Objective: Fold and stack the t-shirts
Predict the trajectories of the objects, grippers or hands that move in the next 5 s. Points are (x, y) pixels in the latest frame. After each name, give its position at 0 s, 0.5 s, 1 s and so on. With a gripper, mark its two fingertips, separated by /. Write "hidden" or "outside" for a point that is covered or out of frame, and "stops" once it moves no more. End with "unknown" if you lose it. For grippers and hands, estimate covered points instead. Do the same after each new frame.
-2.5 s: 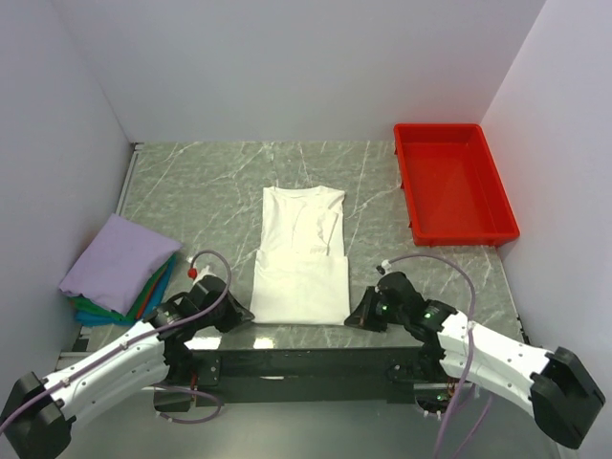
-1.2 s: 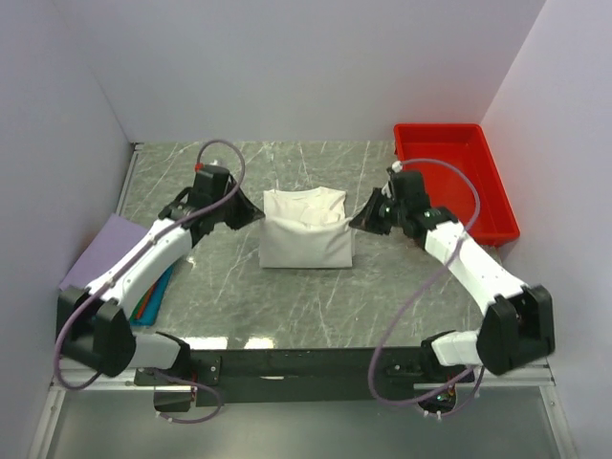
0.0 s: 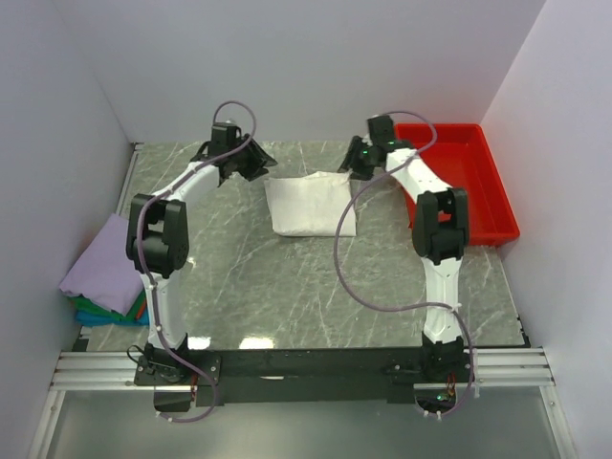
white t-shirt: (312, 206) (313, 212) (315, 257) (315, 286) (315, 287) (315, 287) (318, 282) (321, 276) (321, 276) (321, 275) (318, 271)
robot's left gripper: (268, 172)/(276, 163) (293, 203)/(300, 200) (291, 258)/(298, 255) (269, 269)/(280, 263) (259, 258)/(271, 253) (266, 255)/(273, 252) (263, 245)/(263, 245) (260, 244)/(268, 240) (274, 249)/(280, 246) (273, 246)/(273, 246) (259, 249)/(259, 249)
robot's right gripper: (339, 172)/(350, 177) (314, 204)/(325, 206) (320, 263)/(331, 264) (330, 275)/(343, 276) (351, 254)/(364, 257) (351, 255)/(355, 256) (357, 245)/(357, 245) (355, 240)/(355, 240) (354, 240)/(354, 240) (357, 236)/(357, 236) (343, 220)/(343, 220)

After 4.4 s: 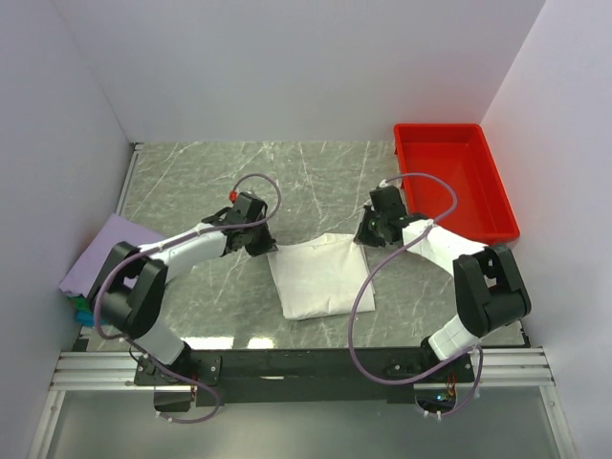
white t-shirt: (321, 276) (318, 271) (315, 267) stops
robot's left gripper: (276, 248)/(276, 248) (260, 249)/(260, 249) (248, 249)/(259, 242) (267, 281)/(267, 281) (277, 288)/(278, 287) (288, 293)/(292, 291) (283, 297)/(290, 294) (287, 298)/(300, 290) (293, 296)/(305, 287) (296, 290)/(307, 282) (301, 307)/(310, 302)
robot's right gripper: (356, 239)/(356, 239) (346, 222)/(346, 222) (341, 208)/(352, 211) (295, 239)/(299, 239) (286, 260)/(287, 260) (285, 259)/(285, 259) (284, 259)/(284, 259) (281, 259)/(281, 259) stops

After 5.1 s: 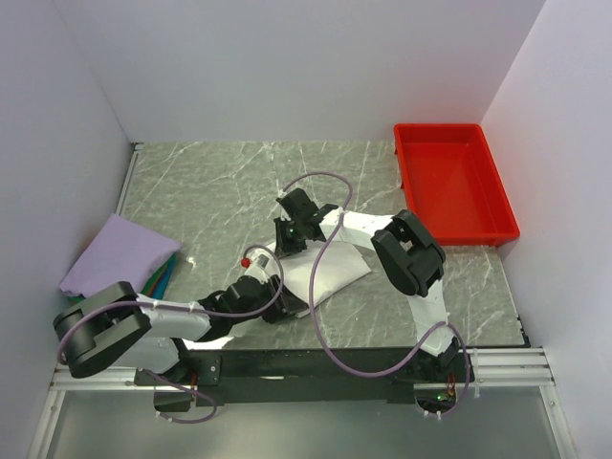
white t-shirt: (315, 265) (308, 270) (308, 270) (308, 270) (308, 270) (308, 270) (308, 270) (308, 270) (275, 236) (231, 209) (176, 208)
robot's left gripper: (300, 310)/(308, 306) (290, 312)/(292, 311) (294, 305)/(296, 304) (292, 313)/(292, 313) (270, 302)/(285, 294) (260, 299)/(276, 286) (262, 294)/(276, 282) (276, 282)/(277, 281) (267, 242)/(267, 242) (202, 189)/(202, 189) (154, 194)/(154, 194)
robot's right gripper: (276, 258)/(276, 258) (273, 259)/(273, 259) (272, 259)/(272, 259) (273, 259)/(273, 259) (285, 248)/(291, 247) (315, 281)/(318, 280) (318, 291)/(321, 290) (319, 291)/(322, 290) (317, 261)/(330, 259) stops

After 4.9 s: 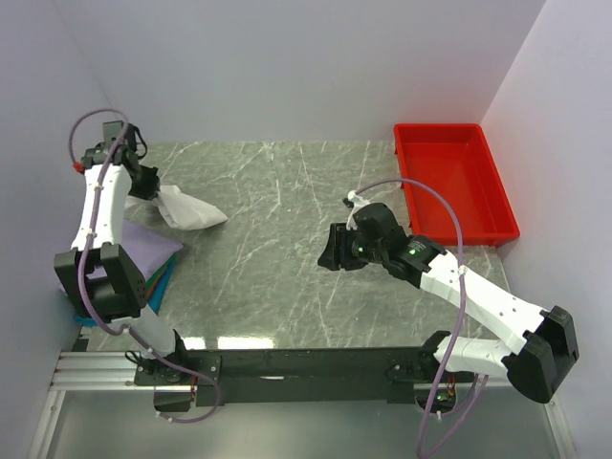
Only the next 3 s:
white t-shirt: (180, 208) (151, 211) (138, 223) (135, 241) (126, 254) (117, 266) (112, 272)
robot's left gripper: (157, 193)/(157, 193) (128, 185)/(128, 185) (110, 188)/(110, 188) (102, 228)/(103, 227) (98, 284)/(109, 245) (185, 241)/(208, 215) (261, 250)/(289, 238)
robot's right gripper: (319, 261)/(331, 260) (317, 260)/(330, 259) (316, 260)/(329, 259) (316, 263)/(327, 261) (315, 272)/(327, 269) (317, 261)/(330, 259) (339, 241)/(362, 244)

